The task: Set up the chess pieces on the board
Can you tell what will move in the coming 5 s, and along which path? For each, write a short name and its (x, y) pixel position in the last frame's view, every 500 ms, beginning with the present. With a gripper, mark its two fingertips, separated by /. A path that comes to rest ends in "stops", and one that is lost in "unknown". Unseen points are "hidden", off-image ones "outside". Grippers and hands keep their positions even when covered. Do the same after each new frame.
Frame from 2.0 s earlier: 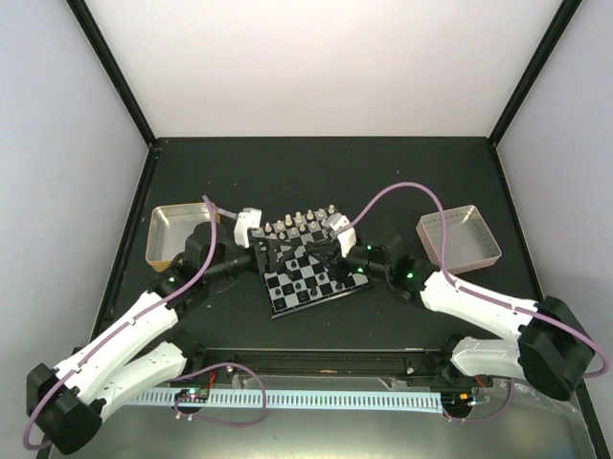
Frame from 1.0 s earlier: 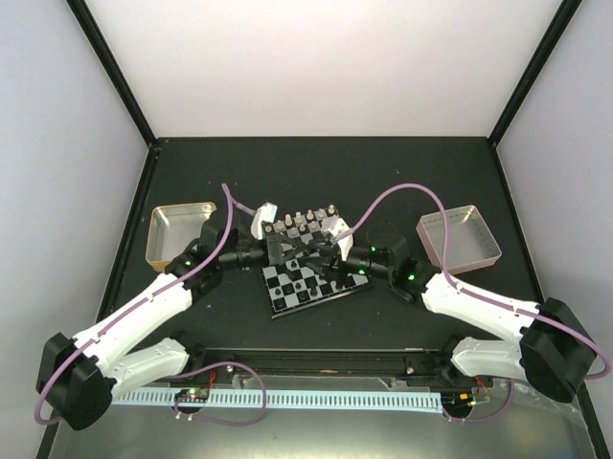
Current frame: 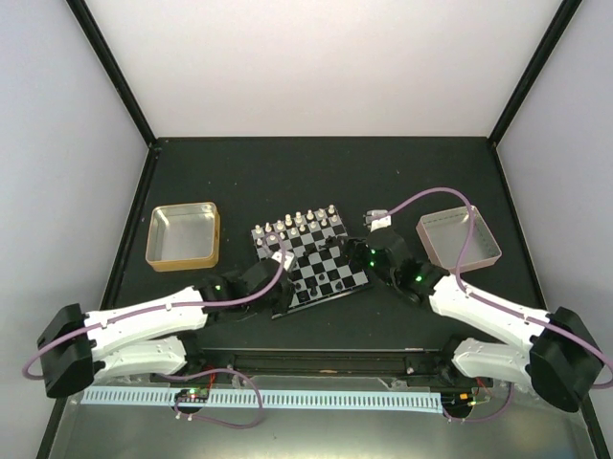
black chess piece: (295, 286) (299, 295) stops
black chess piece: hidden (292, 264) hidden hidden (292, 264) (292, 264) (292, 264) (292, 264) hidden (336, 273) (333, 275)
left gripper: (295, 283)/(292, 289) (300, 293)/(294, 298) (304, 294)/(298, 299) (301, 291)/(294, 299) (290, 279)/(284, 288) (268, 256)/(265, 270) (252, 247)/(249, 264) stops
right gripper: (337, 239)/(339, 253) (335, 238)/(337, 252) (328, 240)/(331, 254) (327, 239)/(330, 254) (325, 240)/(328, 253) (316, 246)/(319, 257) (289, 259)/(293, 269) (291, 261)/(293, 268) (310, 260)/(313, 267) (330, 265)/(332, 271) (332, 271)/(336, 278)

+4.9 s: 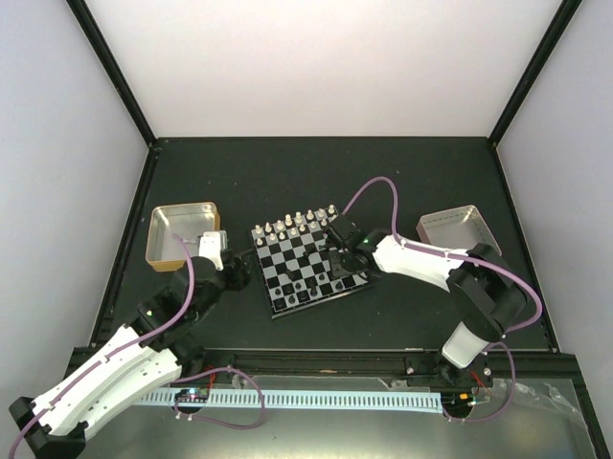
black chess piece: (290, 274) (290, 274) (290, 274) hidden hidden hidden hidden (286, 253) stops
left gripper: (254, 250)/(251, 266) (254, 251)/(251, 267) (255, 251)/(252, 268) (256, 257)/(255, 270) (256, 260)/(255, 271) (256, 260)/(255, 270) (257, 258)/(256, 268) (272, 250)/(272, 261) (282, 249)/(281, 257) stops
right gripper: (332, 272)/(335, 277) (332, 271)/(337, 278) (332, 265)/(336, 273) (302, 269)/(307, 277) (287, 272)/(292, 280) (287, 272)/(291, 278) (286, 269)/(290, 275) (286, 253)/(287, 258) (284, 249)/(284, 255) (284, 249)/(284, 257) (291, 247)/(292, 258)

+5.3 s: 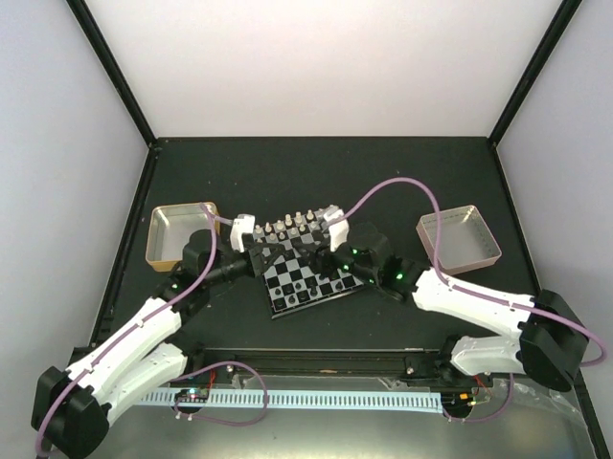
black chess piece: (284, 250) (315, 255) hidden hidden hidden hidden hidden (349, 282) stops
left gripper: (284, 247)/(284, 252) (318, 254)/(317, 260) (349, 278)/(343, 285) (351, 281)/(346, 287) (351, 281)/(346, 287) (353, 280)/(345, 287) (340, 270)/(331, 279) (312, 257)/(305, 268) (292, 252)/(288, 265) (305, 250)/(300, 261) (312, 250)/(305, 260)
right gripper: (296, 245)/(298, 258) (371, 235)/(370, 248) (376, 237)/(375, 250) (379, 239)/(378, 251) (383, 239)/(382, 251) (382, 239)/(381, 251) (376, 243)/(375, 257) (361, 251)/(362, 268) (338, 256)/(342, 272) (326, 245)/(329, 258) (342, 245)/(345, 257)

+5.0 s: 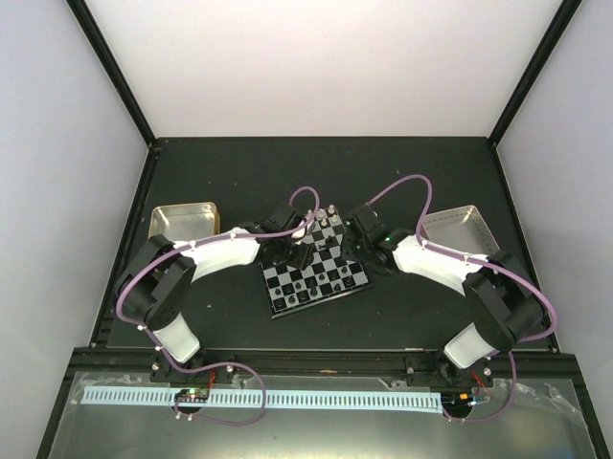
black chess piece: hidden hidden hidden hidden (318, 254) (321, 253) (325, 255) hidden hidden hidden (326, 289)
left gripper: (312, 250)/(306, 260) (312, 251)/(307, 258) (306, 256)/(302, 262) (312, 254)/(309, 260) (317, 252)/(315, 258) (308, 247)/(305, 256) (277, 235)/(274, 247) (263, 228)/(261, 241) stops
right gripper: (343, 245)/(346, 257) (343, 245)/(346, 257) (327, 242)/(329, 255) (320, 245)/(322, 256) (318, 248)/(319, 257) (320, 250)/(322, 256) (323, 265)/(326, 270) (321, 287)/(326, 291) (320, 288)/(326, 292) (319, 286)/(327, 292) (323, 271)/(331, 278)

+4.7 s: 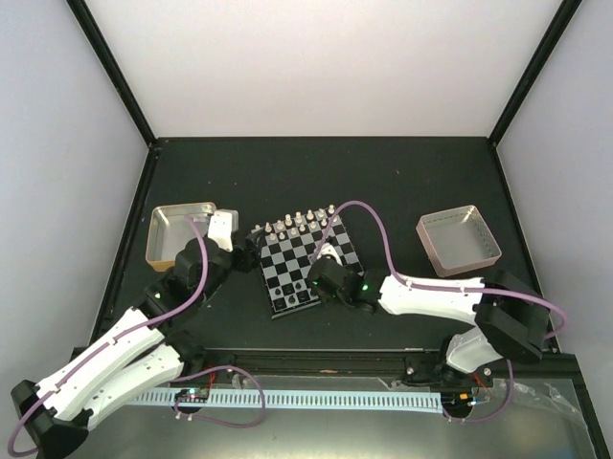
right gripper: (319, 285)/(328, 292) (328, 258)/(333, 266) (318, 251)/(323, 259) (314, 249)/(319, 257) (312, 249)/(317, 258) (311, 249)/(316, 257) (311, 248)/(316, 256) (310, 251)/(316, 259) (312, 254)/(318, 262) stops

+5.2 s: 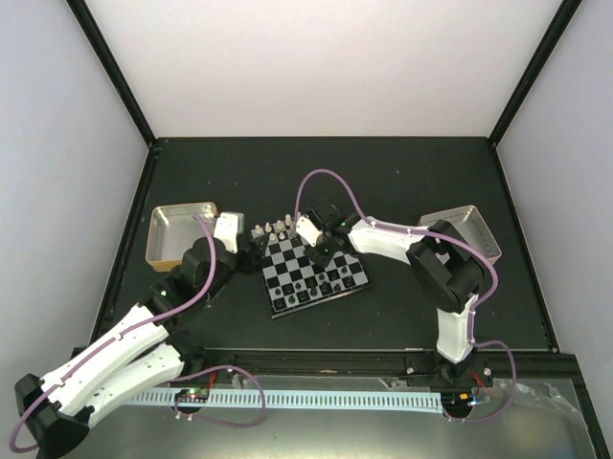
left gripper: (269, 232)/(266, 246) (271, 244)/(269, 256) (291, 242)/(291, 254) (302, 239)/(302, 247) (305, 238)/(305, 243) (318, 240)/(316, 246) (347, 258)/(341, 263) (361, 271)/(355, 276) (360, 273)/(354, 278) (361, 273)/(355, 278) (364, 271)/(356, 277)
right gripper: (312, 256)/(319, 262) (317, 259)/(323, 264) (304, 245)/(305, 251) (302, 244)/(302, 251) (316, 240)/(316, 250) (364, 235)/(365, 248) (394, 238)/(394, 250) stops

